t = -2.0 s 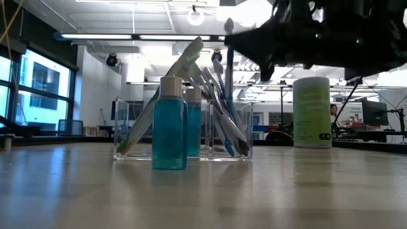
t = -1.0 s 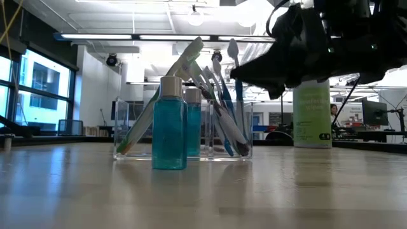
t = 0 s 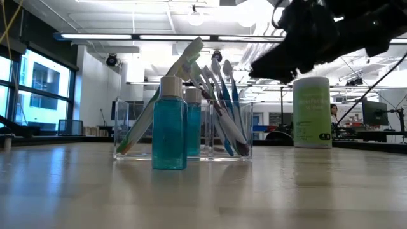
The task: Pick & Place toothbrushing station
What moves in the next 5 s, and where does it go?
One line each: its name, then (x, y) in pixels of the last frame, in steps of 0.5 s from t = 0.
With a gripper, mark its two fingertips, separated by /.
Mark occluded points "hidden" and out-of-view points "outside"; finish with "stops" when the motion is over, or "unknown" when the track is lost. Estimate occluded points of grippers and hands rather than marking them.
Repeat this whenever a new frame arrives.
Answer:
purple and white toothbrush: hidden hidden hidden hidden hidden hidden hidden (252, 108) (259, 78) hidden hidden
robot's right gripper: (249, 65)/(247, 74) (264, 128)/(263, 130) (250, 144)/(252, 142) (245, 140)/(247, 138) (232, 155)/(235, 150) (228, 153)/(231, 148) (237, 147)/(237, 147) (251, 110)/(251, 110) (264, 56)/(264, 56) (266, 9)/(266, 9) outside

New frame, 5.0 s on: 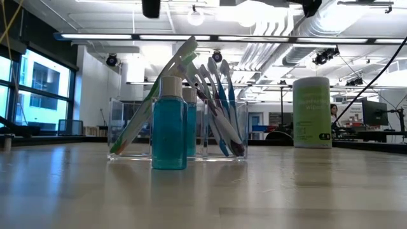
purple and white toothbrush: hidden hidden (249, 1) (247, 3) (243, 3) hidden hidden (143, 11) (144, 16) (145, 24) (153, 42)
robot's left gripper: outside outside outside/(211, 3) outside/(212, 6) (212, 5)/(212, 6) outside outside outside (154, 39)/(153, 37) (150, 29)/(149, 28) (159, 67)/(159, 66)

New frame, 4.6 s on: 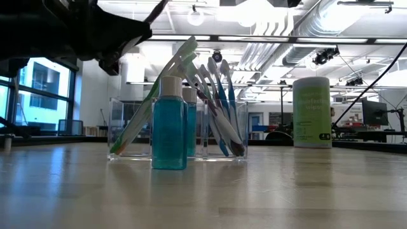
purple and white toothbrush: (145, 26) (155, 46) (162, 63) (163, 69) (155, 97) stops
robot's left gripper: (150, 32)/(149, 30) (160, 72)/(160, 71) (159, 71)/(159, 68) (160, 75)/(159, 73) (158, 89)/(157, 86) (150, 69)/(150, 67) (137, 50)/(136, 41) (132, 39)/(132, 23) outside (160, 38)/(149, 21) (171, 71)/(164, 66)
robot's right gripper: outside outside outside outside outside outside outside (308, 52)/(304, 54) (310, 57)/(307, 60) (302, 39)/(299, 48) (300, 55)/(295, 64)

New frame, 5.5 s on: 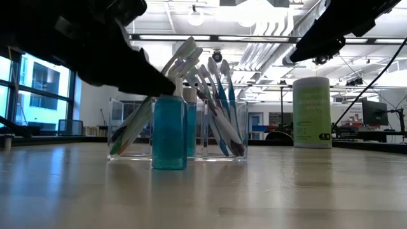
blue mouthwash bottle: (170, 125) (172, 125) (173, 125) (191, 72) (209, 47) (208, 47) (201, 51) (194, 54) (189, 51) (186, 52) (188, 54)
robot's left gripper: (176, 89)/(170, 83) (176, 94)/(170, 90) (174, 95)/(172, 92) (185, 48)/(183, 41) (211, 16)/(216, 10) (201, 39)/(206, 36) (195, 40)/(200, 38) (191, 36)/(196, 32) (187, 32)/(193, 28) (185, 36)/(190, 30) (184, 46)/(189, 41)
robot's right gripper: (295, 51)/(291, 61) (294, 50)/(290, 60) (294, 50)/(290, 60) (295, 51)/(291, 61) (302, 58)/(295, 66) stops

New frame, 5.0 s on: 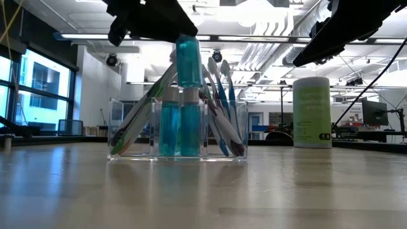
blue mouthwash bottle: (188, 54) (185, 61) (183, 67) (180, 74) (174, 112) (174, 121) stops
robot's left gripper: (184, 46)/(189, 41) (194, 32)/(198, 25) (185, 51)/(190, 47) (181, 57)/(185, 53) (179, 69)/(187, 62) (188, 55)/(196, 45) outside (160, 17)/(168, 7) (159, 80)/(168, 74) (175, 113)/(185, 106) (187, 127)/(198, 120)
robot's right gripper: (301, 58)/(294, 65) (301, 58)/(294, 65) (301, 58)/(294, 65) (301, 58)/(294, 65) (301, 57)/(294, 65) (301, 58)/(294, 65) (302, 56)/(296, 62) (279, 60)/(281, 67) (266, 64)/(270, 70) (266, 68)/(269, 71) (270, 72)/(271, 74)

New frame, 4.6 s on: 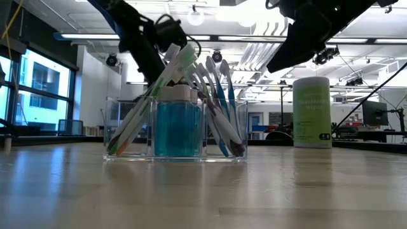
orange and white toothbrush: hidden hidden hidden hidden hidden (95, 139) (92, 139) (87, 134) (96, 108) (111, 117) (126, 135)
robot's left gripper: (175, 118)/(185, 112) (186, 129)/(196, 122) (178, 144)/(189, 140) (165, 154)/(171, 153) (125, 157)/(127, 158) (117, 136)/(118, 136) (115, 126)/(115, 126) (113, 120)/(113, 120) (119, 91)/(119, 91) (122, 49)/(122, 49) (131, 32)/(131, 32)
robot's right gripper: (267, 68)/(269, 71) (270, 73)/(272, 74) (271, 74)/(273, 75) (272, 74)/(273, 76) (273, 75)/(274, 77) (273, 75)/(274, 77) (272, 74)/(274, 77) (273, 75)/(275, 78) (272, 73)/(273, 77) (268, 63)/(268, 69) (265, 54)/(265, 61)

